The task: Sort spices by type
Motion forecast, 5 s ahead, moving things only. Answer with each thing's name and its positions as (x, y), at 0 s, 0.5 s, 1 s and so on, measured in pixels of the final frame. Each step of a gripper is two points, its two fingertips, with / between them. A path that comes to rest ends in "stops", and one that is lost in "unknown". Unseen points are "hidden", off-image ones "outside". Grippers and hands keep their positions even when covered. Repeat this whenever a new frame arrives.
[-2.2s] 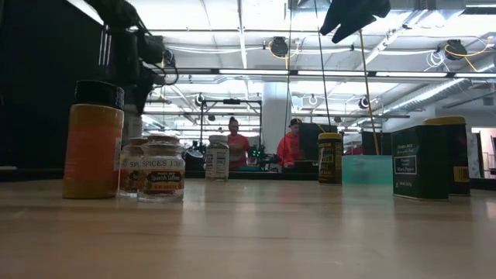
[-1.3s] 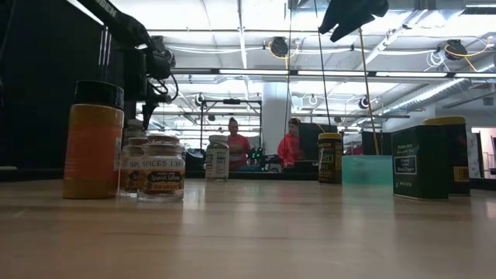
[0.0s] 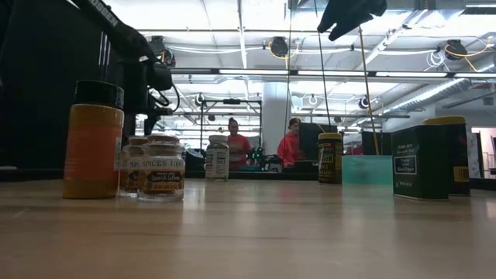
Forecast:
robot's left gripper: (127, 142)/(145, 142) (126, 139)/(144, 140) (131, 119)/(144, 120) (149, 125)/(149, 125) (147, 136)/(147, 136) (149, 140)/(149, 140) (150, 140)/(150, 140) (154, 139)/(155, 139) (179, 107)/(179, 107) (187, 29)/(186, 28) outside
robot's right gripper: (320, 33)/(331, 40) (320, 33)/(331, 40) (320, 33)/(331, 40) (320, 33)/(331, 40) (320, 33)/(331, 40) (320, 33)/(331, 40) (320, 33)/(331, 40) (320, 33)/(331, 40) (323, 26)/(334, 36) (339, 19)/(344, 36) outside/(347, 15)

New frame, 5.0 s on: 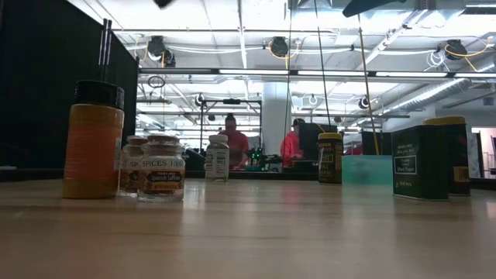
glass saffron jar with cork lid: (161, 168) (161, 168) (161, 168) (162, 168) (165, 168) (196, 140) (268, 60) (310, 13) (322, 0) (325, 0) (326, 2)
robot's left gripper: outside (163, 107)/(161, 106) (177, 112)/(143, 102) (186, 128)/(149, 118) (184, 164)/(144, 163) (187, 161)/(160, 162) (295, 2)/outside (306, 4)/(308, 5) outside outside outside
robot's right gripper: outside/(347, 15) outside/(363, 11) outside/(369, 7) outside/(369, 7) outside/(369, 7) outside/(369, 7) outside/(353, 0) outside/(337, 17) (331, 9)/(326, 24) (328, 9)/(325, 22) (326, 8)/(324, 15)

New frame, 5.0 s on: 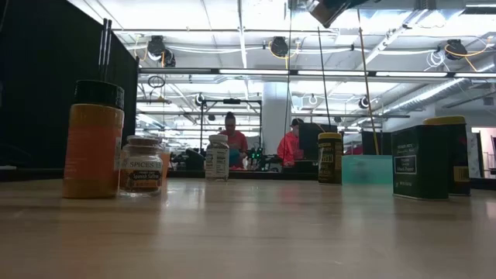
glass saffron jar with cork lid: (326, 2) (335, 6) (340, 8) hidden hidden hidden hidden hidden (291, 0) (293, 8) (295, 15)
robot's left gripper: outside outside (302, 3)/outside outside outside outside outside outside outside outside (301, 12)/(313, 14)
robot's right gripper: (326, 8)/(324, 15) (340, 23)/(339, 25) outside outside outside outside outside outside outside outside outside

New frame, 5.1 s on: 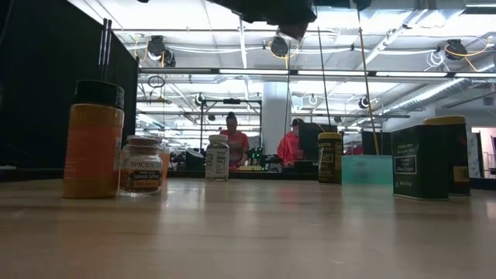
glass saffron jar with cork lid: (295, 17) (295, 13) (296, 15) (302, 93) (330, 162) (439, 193) (492, 203) (456, 204) (338, 204) (168, 195) (108, 197)
robot's left gripper: (302, 15)/(315, 18) (301, 9)/(314, 13) (304, 3)/(316, 8) (304, 4)/(318, 10) (307, 6)/(317, 11) (269, 45)/(273, 50) (272, 24)/(269, 22) (266, 18)/(263, 17) outside outside (30, 166)/(27, 166)
robot's right gripper: outside/(301, 0) outside/(305, 12) (287, 1)/(297, 17) (294, 12)/(299, 20) (300, 25)/(300, 26) outside outside (491, 171)/(491, 171) (483, 19)/(483, 19) outside outside

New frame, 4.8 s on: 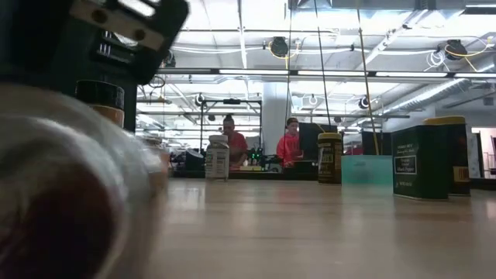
glass saffron jar with cork lid: (66, 190) (194, 194) (244, 197) (232, 206) (221, 207) (240, 178) (279, 138) (330, 97) (316, 96) (306, 55) (301, 54)
robot's left gripper: outside (175, 128)/(175, 128) (115, 87)/(115, 87) (139, 92)/(139, 92) (146, 88)/(146, 88) (180, 85)/(172, 85) outside (282, 49)/(291, 38) (290, 85)/(298, 80) (309, 54)/(319, 41) (307, 61)/(314, 55)
robot's right gripper: outside outside outside outside/(259, 63) outside/(265, 245) (261, 201)/(261, 198) (357, 136)/(350, 138) (359, 110)/(354, 108) (338, 111)/(333, 107) (327, 68)/(325, 66) (321, 65)/(319, 64)

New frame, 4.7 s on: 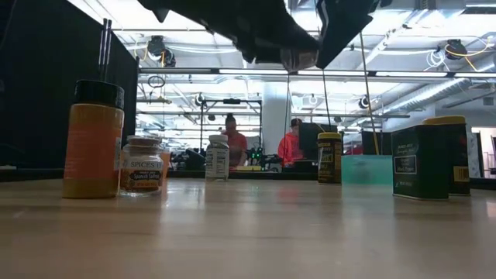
glass saffron jar with cork lid: (302, 54) (301, 54) (299, 7) hidden hidden hidden hidden hidden hidden (335, 39) (366, 89)
robot's left gripper: (307, 60)/(317, 49) (307, 61)/(313, 56) (323, 10)/outside outside outside outside outside outside outside (274, 38)/(299, 39) (268, 9)/(289, 10)
robot's right gripper: (322, 66)/(320, 65) (320, 65)/(318, 64) outside outside outside outside outside outside outside (324, 18)/(334, 25) (352, 97)/(363, 100)

